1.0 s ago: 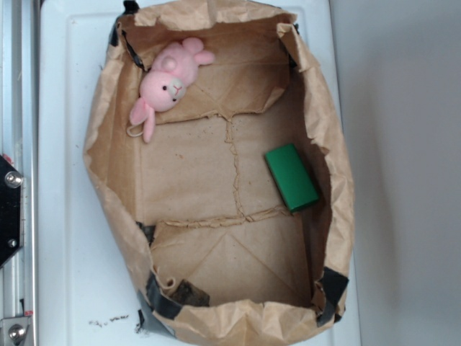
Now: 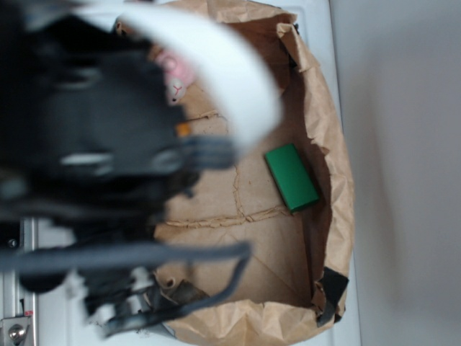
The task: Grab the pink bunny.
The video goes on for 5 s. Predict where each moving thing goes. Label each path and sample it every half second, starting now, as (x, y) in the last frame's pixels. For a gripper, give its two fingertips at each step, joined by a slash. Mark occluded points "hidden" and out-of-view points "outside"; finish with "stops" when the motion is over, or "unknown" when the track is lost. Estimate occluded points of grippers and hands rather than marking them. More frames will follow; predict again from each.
robot's right gripper: (122, 140)/(142, 250) (214, 121)/(230, 201) (214, 117)/(232, 185) (214, 117)/(232, 185) (185, 103)/(215, 162) (182, 70)/(224, 124) (172, 44)/(220, 95) (171, 51)/(216, 103) (175, 61)/(217, 108) (170, 79)/(201, 118) (177, 90)/(195, 115)

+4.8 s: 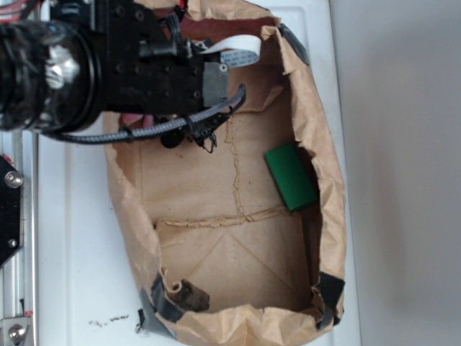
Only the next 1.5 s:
pink plush bunny: (166, 81) (175, 90) (185, 100) (194, 109)
robot's right gripper: (177, 88)/(197, 115) (175, 93)/(192, 117) (187, 97)/(202, 125) (200, 76)/(215, 107)

